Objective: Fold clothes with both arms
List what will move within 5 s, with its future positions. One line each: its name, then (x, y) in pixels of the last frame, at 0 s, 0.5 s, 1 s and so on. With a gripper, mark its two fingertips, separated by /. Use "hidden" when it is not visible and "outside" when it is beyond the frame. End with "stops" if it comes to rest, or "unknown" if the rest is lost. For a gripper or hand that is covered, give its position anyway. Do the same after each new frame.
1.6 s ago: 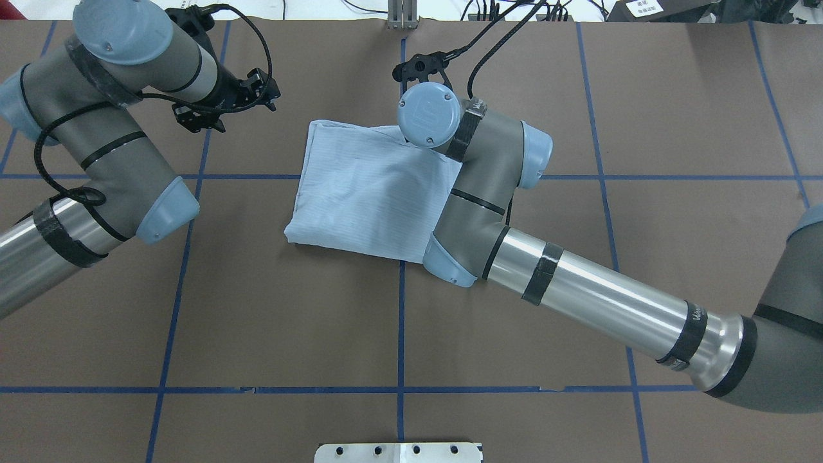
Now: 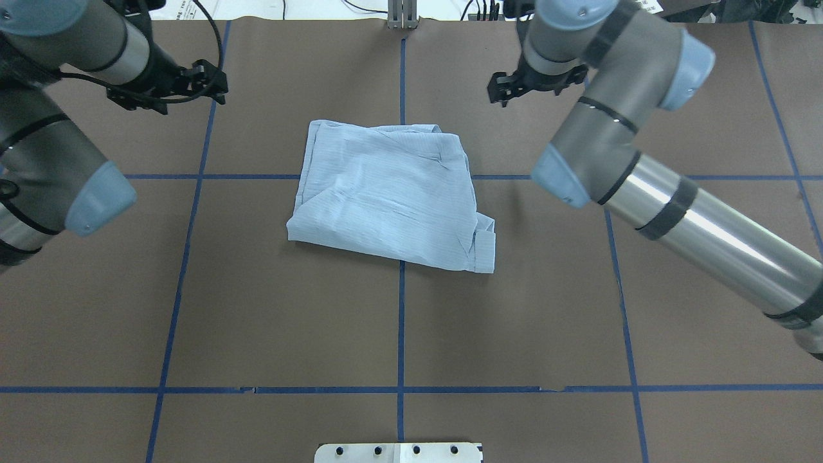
robot's left gripper: (140, 100)/(194, 94) outside/(40, 92) outside outside outside outside outside outside stops
robot's right gripper: (537, 100)/(586, 88) (701, 111)/(750, 93) outside outside outside outside outside outside outside outside outside

